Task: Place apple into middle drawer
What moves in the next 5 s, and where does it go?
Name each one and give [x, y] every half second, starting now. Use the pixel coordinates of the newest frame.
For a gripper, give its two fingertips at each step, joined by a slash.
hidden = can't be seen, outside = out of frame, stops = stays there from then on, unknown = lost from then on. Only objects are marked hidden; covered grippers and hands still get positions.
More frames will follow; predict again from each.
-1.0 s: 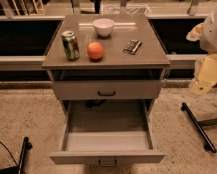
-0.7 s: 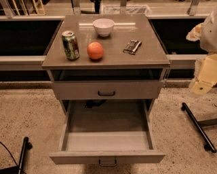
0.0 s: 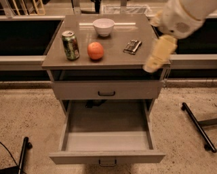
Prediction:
red apple: [95, 51] [95, 51] [95, 51] [95, 51] [95, 51] [95, 50] [95, 49] [95, 47] [93, 47] [96, 54] [103, 76]
robot gripper with yellow fingers: [147, 70]/[151, 23] [117, 52]/[126, 12] [100, 44]/[114, 10] [90, 49]/[103, 18] [85, 55]/[98, 29] [86, 57]/[95, 39] [87, 57]/[92, 41] [88, 56]/[90, 40] [86, 57]/[87, 40] [89, 64]/[90, 47] [96, 83]/[99, 69]

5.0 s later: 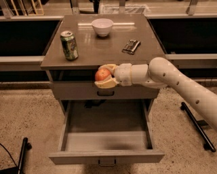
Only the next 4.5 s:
red apple: [103, 76] [102, 76] [102, 89] [104, 103] [105, 108] [106, 116] [108, 128] [109, 136] stops
robot gripper with yellow fingers: [96, 83]/[99, 69] [95, 84]/[98, 69] [95, 96]/[97, 82] [97, 110]/[98, 95] [98, 115]/[100, 100] [100, 124]/[102, 109] [103, 136]/[104, 122] [104, 143]/[105, 130] stops

